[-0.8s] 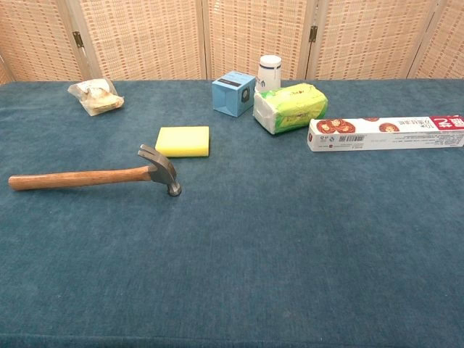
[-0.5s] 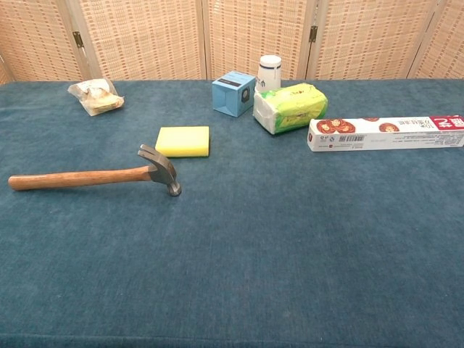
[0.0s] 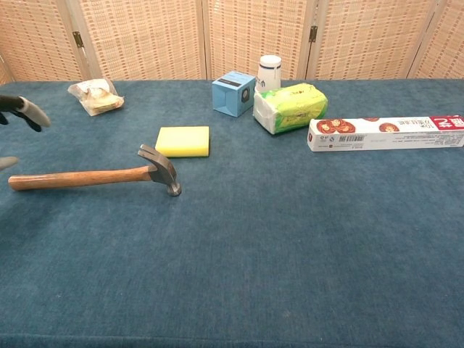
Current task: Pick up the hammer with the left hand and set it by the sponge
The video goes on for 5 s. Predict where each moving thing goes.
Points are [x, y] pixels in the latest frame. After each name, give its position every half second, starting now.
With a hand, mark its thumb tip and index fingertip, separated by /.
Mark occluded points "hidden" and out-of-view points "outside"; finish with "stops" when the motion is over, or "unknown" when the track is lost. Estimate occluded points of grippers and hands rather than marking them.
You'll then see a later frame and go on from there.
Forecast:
wooden-handled claw hammer: [102, 176] [102, 176] [102, 176] [102, 176] [102, 176] [101, 176] [101, 172] [110, 135] [124, 111] [127, 106] [114, 114]
left robot hand: [17, 159]/[49, 125] [90, 184]/[118, 153] [106, 191]/[126, 168] [107, 193]/[125, 171] [109, 189]/[124, 171] [110, 184]/[122, 171] [115, 176]/[123, 166] [127, 142]/[135, 139] [143, 120]/[150, 123] [147, 115]/[151, 119] [137, 122]/[140, 126]

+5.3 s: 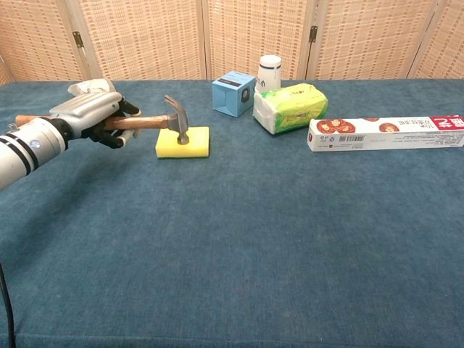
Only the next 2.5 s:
wooden-handled claw hammer: [108, 123] [100, 103] [97, 123] [95, 124] [96, 154] [102, 165]
left robot hand: [133, 131]/[136, 136] [120, 109]/[126, 116] [122, 129]/[126, 138] [115, 130]/[120, 139] [94, 158]/[108, 137] [70, 162]/[96, 104]

